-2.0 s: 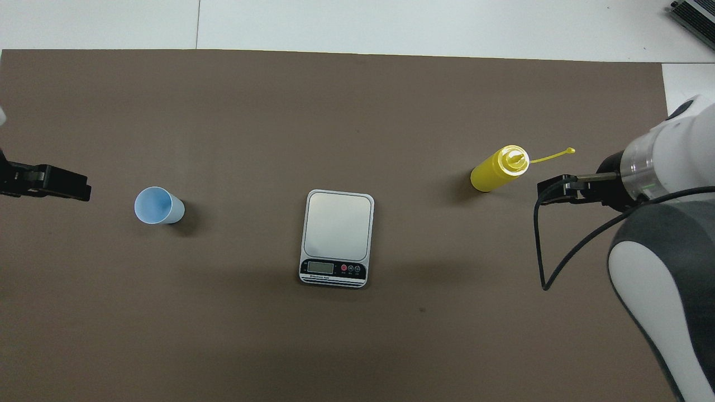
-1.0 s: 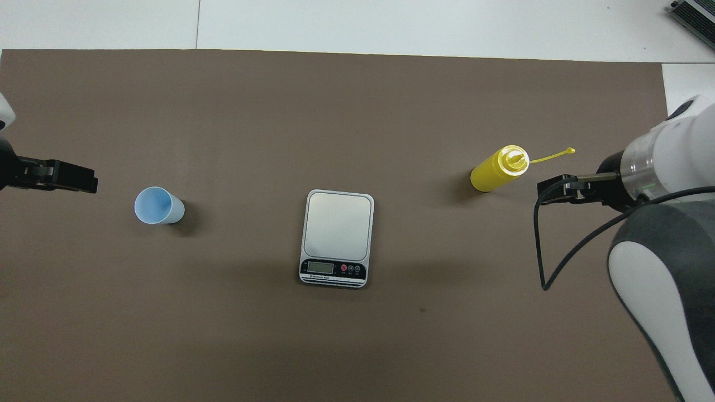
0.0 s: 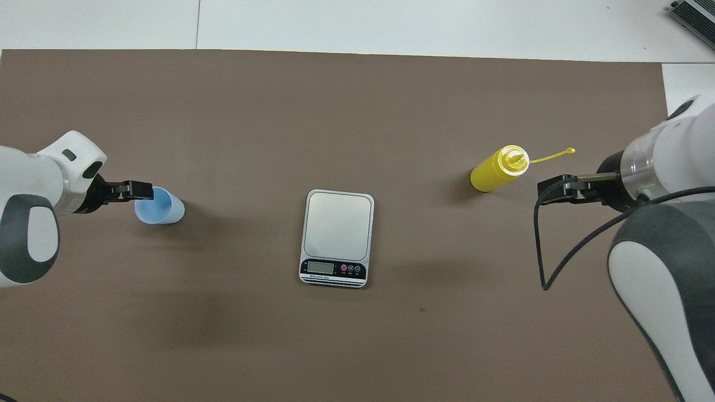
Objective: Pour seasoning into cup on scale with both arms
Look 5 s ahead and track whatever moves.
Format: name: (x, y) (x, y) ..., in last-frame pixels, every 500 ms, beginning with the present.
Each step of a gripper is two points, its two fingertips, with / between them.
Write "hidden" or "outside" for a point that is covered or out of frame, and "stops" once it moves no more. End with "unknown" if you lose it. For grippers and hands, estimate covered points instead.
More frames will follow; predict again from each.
light blue cup: (159, 205) (159, 205) (159, 205) (158, 199) (183, 181) (255, 193) (324, 211) (334, 218) stops
robot's left gripper: (144, 191)/(101, 196) (151, 200)/(111, 206) (148, 205)/(127, 208) (137, 199)/(135, 199) (159, 181)/(158, 181) (271, 201)/(270, 202) (308, 212)/(307, 212) (314, 215)/(313, 215) (315, 216)/(311, 217) (304, 194)/(264, 198) (209, 186)/(159, 185)
robot's right gripper: (600, 197)/(544, 197) (600, 197)/(544, 197) (600, 197)/(544, 197) (600, 197)/(544, 197) (600, 197)/(544, 197) (600, 197)/(544, 198) (603, 187)/(551, 199) (618, 175)/(580, 199) (606, 175)/(584, 206) (568, 175)/(555, 208) (529, 175)/(518, 207)

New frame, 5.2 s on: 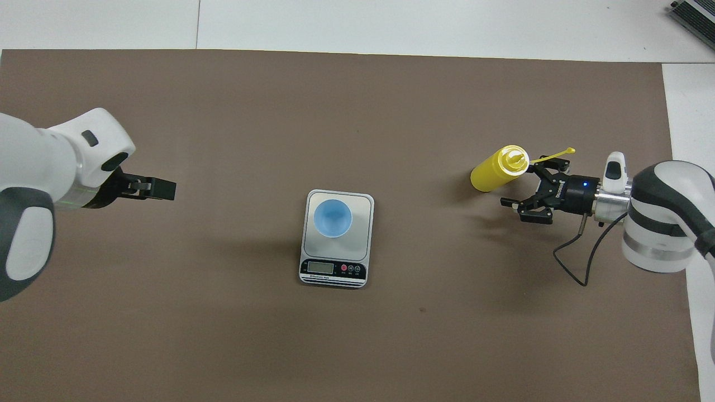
yellow squeeze bottle: (498, 169) (497, 167) (494, 163) (456, 155) (438, 161) (423, 167) (419, 167) (426, 154) (415, 148) (401, 153) (380, 179)
robot's left gripper: (164, 190)/(112, 186) (97, 195)/(44, 189) (61, 191)/outside (52, 201)/outside (50, 202)/outside (59, 202)/outside stops
robot's right gripper: (513, 168)/(501, 200) (496, 157)/(480, 187) (487, 151)/(474, 171) (450, 143)/(435, 163) (422, 155)/(411, 174) (428, 159)/(419, 181) (421, 155)/(414, 179) (415, 141)/(416, 166) (403, 129)/(413, 152) (375, 150)/(390, 168) (361, 166)/(380, 180)

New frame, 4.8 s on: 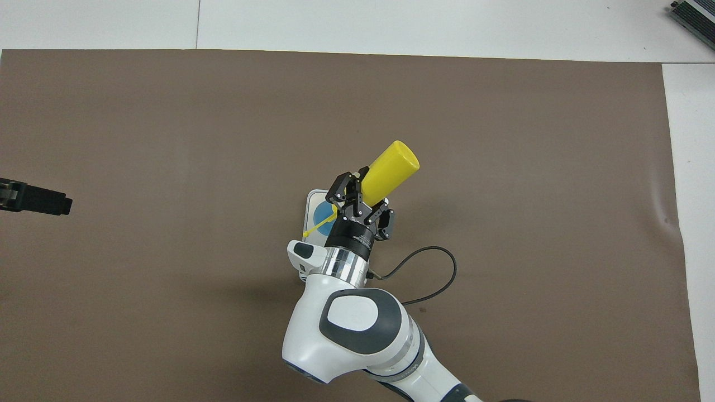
yellow squeeze bottle: (381, 180) (379, 179) (379, 179) (399, 182) (432, 182) (441, 179) (462, 170) (485, 167) (491, 167) (488, 174) (492, 178)
robot's right gripper: (363, 165)/(380, 181) (362, 167)/(380, 180) (365, 162)/(383, 176) (386, 164)/(398, 183) (430, 165)/(427, 189) (451, 171)/(439, 194) (477, 154)/(465, 177) (484, 155)/(474, 175) (476, 158)/(467, 177) (483, 156)/(469, 185) (501, 156)/(487, 192)

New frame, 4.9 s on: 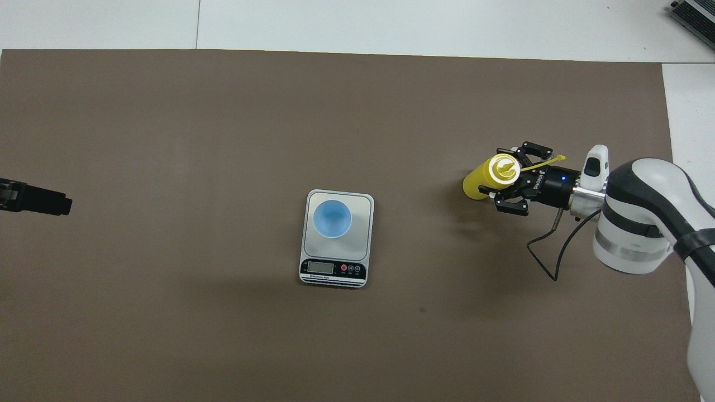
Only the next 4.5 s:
robot's right gripper: (500, 154)/(484, 189) (531, 158)/(522, 199) (574, 150)/(566, 195) (576, 132)/(562, 180) (571, 126)/(538, 170) (590, 157)/(534, 170) (609, 184)/(550, 186) (601, 205)/(543, 200) stops

